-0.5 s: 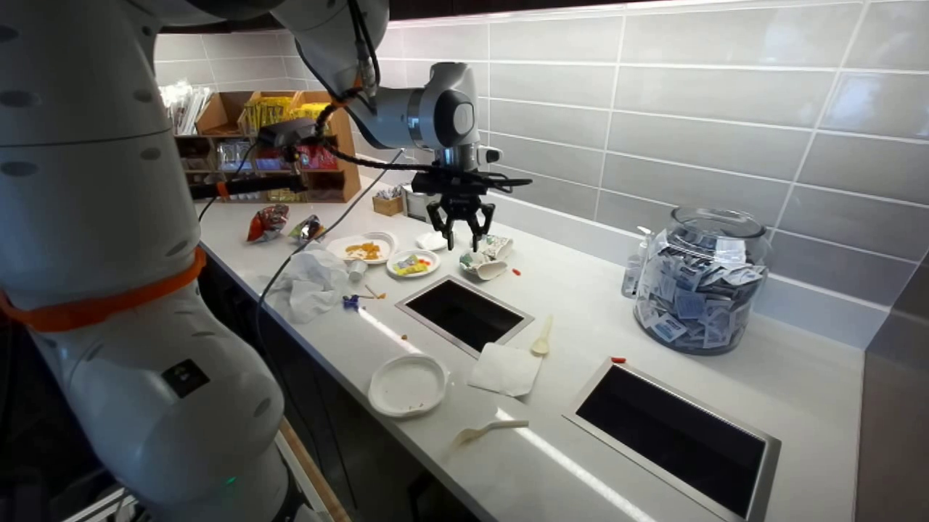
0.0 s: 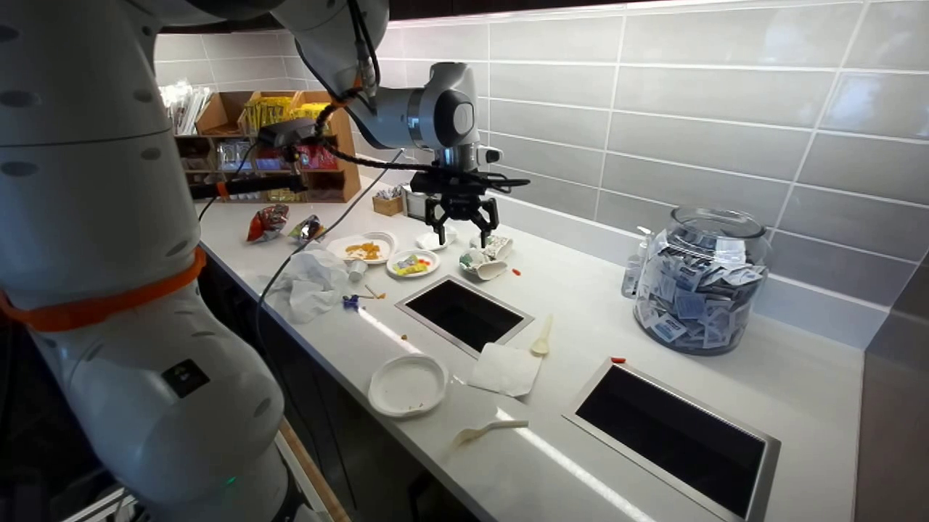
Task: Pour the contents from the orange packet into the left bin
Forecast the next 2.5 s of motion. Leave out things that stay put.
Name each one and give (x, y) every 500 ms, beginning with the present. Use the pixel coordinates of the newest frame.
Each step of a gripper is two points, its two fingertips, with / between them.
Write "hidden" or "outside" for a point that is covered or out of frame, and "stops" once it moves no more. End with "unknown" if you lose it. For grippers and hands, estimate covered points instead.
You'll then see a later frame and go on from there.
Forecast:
gripper: (484, 247)/(445, 245) (482, 248)/(445, 243) (474, 241)/(440, 234) (461, 228)/(427, 220) (449, 226)/(415, 215) (448, 224)/(414, 214)

